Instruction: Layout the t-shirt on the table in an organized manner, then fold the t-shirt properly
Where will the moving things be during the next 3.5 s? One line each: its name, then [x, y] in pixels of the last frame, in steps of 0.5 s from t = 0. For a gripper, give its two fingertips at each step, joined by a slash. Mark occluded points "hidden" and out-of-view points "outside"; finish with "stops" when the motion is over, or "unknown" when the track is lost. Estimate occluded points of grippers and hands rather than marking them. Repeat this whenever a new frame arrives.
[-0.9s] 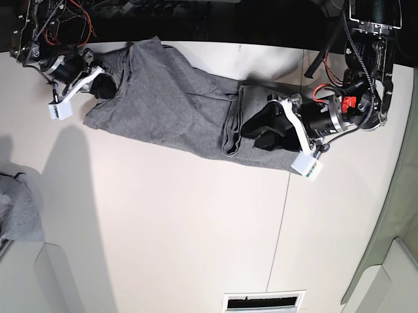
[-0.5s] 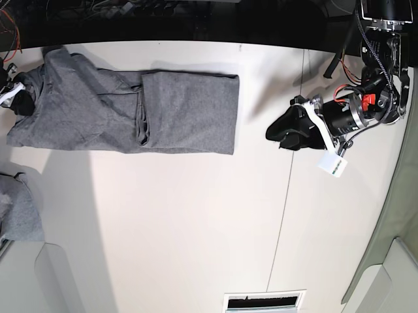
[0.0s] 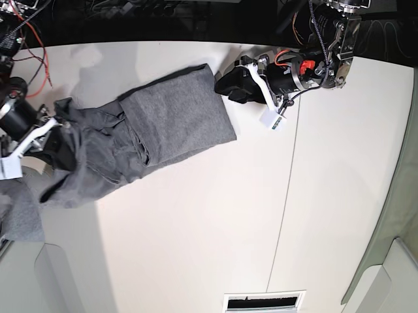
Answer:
grey t-shirt: [141, 132] [165, 123] [165, 123] [165, 123] [175, 122] [208, 117] [210, 115] [212, 113]
robot's left gripper: [229, 99]/[214, 90] [229, 99]/[214, 90] [258, 129]/[249, 123] [177, 116]/[168, 106] [208, 106]/[199, 99] [235, 159]/[227, 155] [263, 156]/[255, 149] [296, 59]/[288, 50]
robot's right gripper: [72, 171]/[71, 171] [218, 127]/[197, 140] [158, 201]/[137, 207] [129, 221]/[129, 221] [153, 179]/[153, 179] [175, 118]/[175, 118] [136, 129]/[136, 129] [108, 56]/[108, 56]

